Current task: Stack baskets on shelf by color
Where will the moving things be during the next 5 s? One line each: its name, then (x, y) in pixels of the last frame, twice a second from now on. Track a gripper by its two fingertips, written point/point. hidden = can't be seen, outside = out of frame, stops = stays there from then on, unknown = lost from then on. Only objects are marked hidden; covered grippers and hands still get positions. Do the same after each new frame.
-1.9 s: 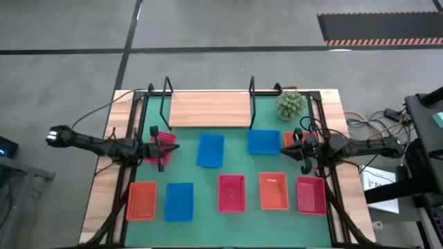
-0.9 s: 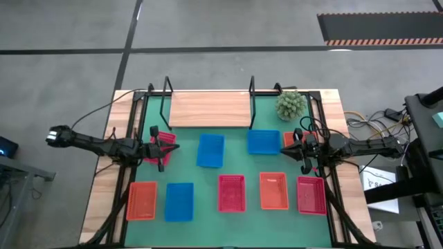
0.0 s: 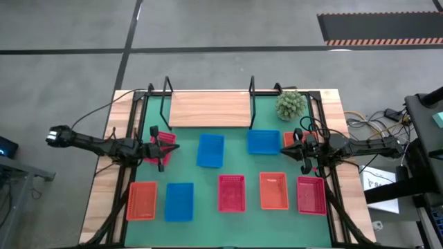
robot's left gripper: (180, 147)/(180, 147) (180, 148)/(180, 148) (180, 148)/(180, 148) (180, 148)/(180, 148) (179, 143)/(179, 143) (172, 136)/(172, 136) (166, 131)/(166, 131) (167, 132)/(167, 132) (185, 130)/(185, 130) (209, 140)/(209, 140) (212, 162)/(212, 162)
robot's right gripper: (278, 153)/(278, 153) (278, 153)/(278, 153) (278, 153)/(278, 153) (278, 153)/(278, 153) (278, 154)/(278, 154) (278, 155)/(278, 155) (279, 158)/(279, 158) (281, 134)/(281, 134) (288, 131)/(288, 131) (289, 137)/(289, 137) (286, 140)/(286, 140)

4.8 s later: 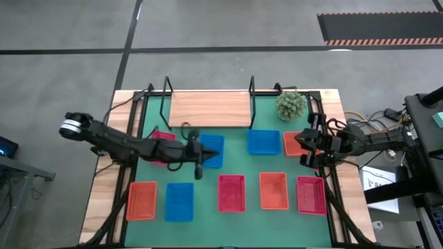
pink plastic basket: (160, 148) (160, 148) (160, 148) (160, 148) (159, 151) (169, 155) (181, 141) (186, 114) (188, 103) (188, 101) (183, 108)
robot's left gripper: (218, 154)/(218, 154) (196, 172)/(196, 172) (159, 160)/(159, 166) (158, 162)/(158, 168) (160, 165)/(160, 167) (170, 170)/(170, 170) (204, 162)/(204, 162) (199, 124)/(199, 124) (191, 118)/(191, 118) (193, 115)/(193, 115) (188, 121)/(188, 121)

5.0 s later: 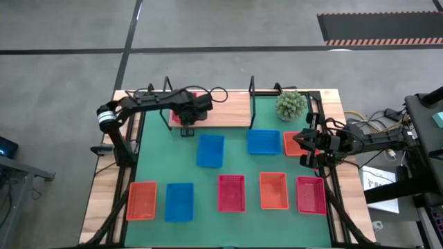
robot's left gripper: (188, 121)/(188, 121) (187, 121)/(187, 121) (185, 119)/(185, 122) (200, 113)/(200, 118) (206, 110)/(207, 110) (194, 110)/(194, 111) (200, 115)/(200, 115) (188, 108)/(188, 108) (189, 111)/(189, 111) (193, 109)/(193, 109) (211, 131)/(211, 131)

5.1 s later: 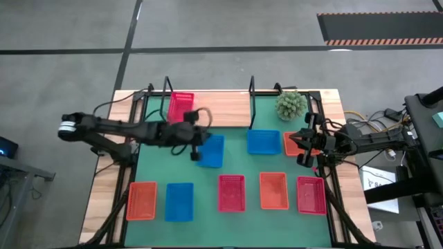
blue plastic basket: (210, 151) (210, 151) (210, 151) (210, 151) (210, 151) (210, 151) (210, 151) (210, 145) (209, 138) (208, 131) (210, 109)
robot's left gripper: (211, 134)/(211, 134) (203, 133)/(203, 133) (198, 132)/(198, 132) (188, 132)/(188, 132) (180, 129)/(180, 129) stops
robot's right gripper: (281, 139)/(281, 139) (282, 136)/(282, 135) (241, 144)/(241, 144) (221, 151)/(221, 151) (213, 157)/(213, 157) (208, 165)/(209, 157) (204, 171)/(205, 163) (204, 170)/(204, 164) (205, 165)/(205, 165) (206, 146)/(206, 146) (205, 120)/(205, 120)

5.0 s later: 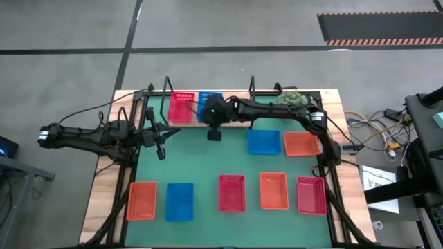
robot's left gripper: (180, 128)/(180, 128) (180, 128)/(180, 128) (180, 128)/(180, 128) (180, 128)/(180, 128) (180, 127)/(180, 127) (180, 127)/(180, 127) (180, 127)/(180, 127) (185, 127)/(185, 127) (189, 128)/(189, 128) (192, 128)/(192, 128) (194, 129)/(194, 129)
robot's right gripper: (204, 119)/(204, 119) (205, 118)/(205, 118) (204, 119)/(204, 117) (193, 113)/(194, 109) (184, 115)/(184, 115) (187, 118)/(187, 118) (195, 119)/(195, 119) (211, 141)/(211, 141) (225, 158)/(225, 158) (230, 161)/(230, 161) (253, 183)/(253, 182)

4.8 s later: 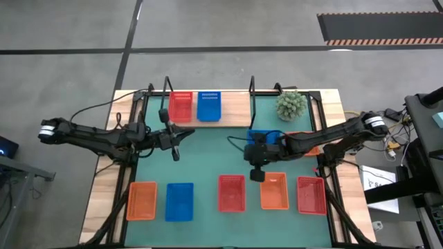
orange plastic basket: (273, 191) (273, 191) (273, 191) (271, 192) (259, 184) (239, 159) (236, 130) (233, 101) (234, 101) (235, 104) (236, 104)
robot's left gripper: (194, 130)/(194, 130) (194, 128)/(194, 128) (196, 142)/(196, 142) (197, 143)/(197, 143) (194, 139)/(194, 139) (190, 136)/(190, 136) (181, 133)/(181, 133) (180, 131)/(180, 131) stops
robot's right gripper: (244, 160)/(244, 160) (266, 200)/(266, 195) (276, 217)/(275, 209) (275, 212)/(274, 210) (267, 210)/(267, 210) (237, 170)/(237, 170) (231, 125)/(231, 125) (230, 110)/(230, 110) (234, 113)/(234, 113) (235, 116)/(235, 116) (235, 117)/(235, 117)

